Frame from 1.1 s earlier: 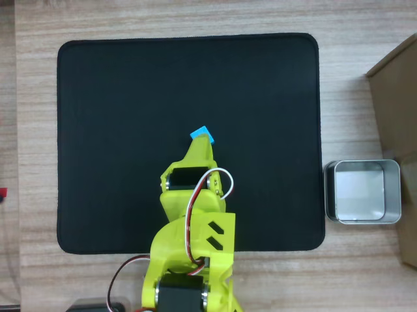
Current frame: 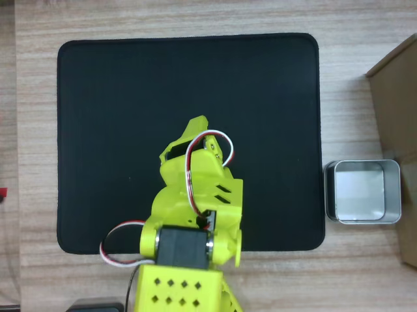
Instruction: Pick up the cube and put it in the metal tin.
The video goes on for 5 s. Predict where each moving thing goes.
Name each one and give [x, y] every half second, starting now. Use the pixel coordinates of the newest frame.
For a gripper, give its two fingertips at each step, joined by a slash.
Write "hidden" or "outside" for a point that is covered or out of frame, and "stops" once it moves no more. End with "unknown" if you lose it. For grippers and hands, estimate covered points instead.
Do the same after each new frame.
blue cube: hidden hidden hidden hidden hidden [239, 126] [288, 146] [337, 166] [386, 187] [376, 180] [373, 177]
gripper: [212, 139]/[205, 124] [207, 150]/[188, 116] [213, 155]/[196, 125] [214, 149]/[207, 138] [214, 139]/[209, 130] [244, 126]/[241, 116] [312, 151]/[313, 141] [390, 184]/[396, 175] [386, 194]/[391, 184] [386, 199]/[416, 157] [345, 147]/[355, 116]

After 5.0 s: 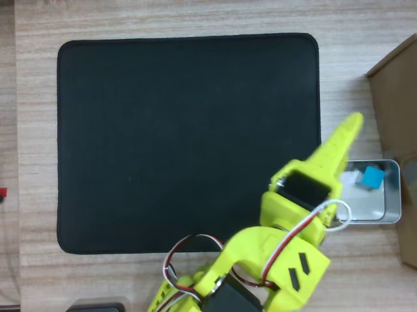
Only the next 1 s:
gripper: [345, 147]/[355, 116] [248, 125]/[247, 104] [206, 141]/[202, 132]

